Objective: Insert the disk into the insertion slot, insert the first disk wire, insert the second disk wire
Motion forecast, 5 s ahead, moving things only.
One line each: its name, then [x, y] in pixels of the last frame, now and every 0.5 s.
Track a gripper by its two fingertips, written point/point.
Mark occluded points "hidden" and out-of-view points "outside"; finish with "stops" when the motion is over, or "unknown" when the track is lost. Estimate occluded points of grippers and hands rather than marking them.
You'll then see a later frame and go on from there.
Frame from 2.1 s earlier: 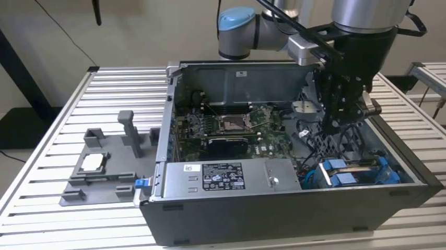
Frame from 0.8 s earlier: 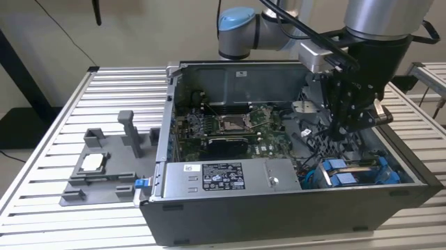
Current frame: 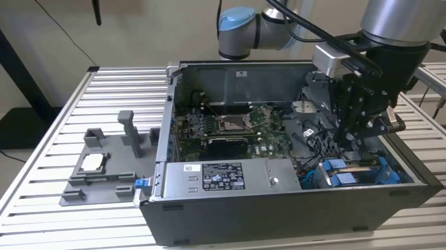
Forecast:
gripper: [339, 142]/[341, 144] [345, 144]/[347, 147] [350, 146]/[352, 149] [351, 148]/[354, 151] [351, 150]/[353, 152] [350, 152]/[353, 154] [351, 154]/[353, 157] [352, 156]/[354, 158] [352, 157]/[355, 160] [351, 156]/[353, 159] [349, 156]/[351, 159]

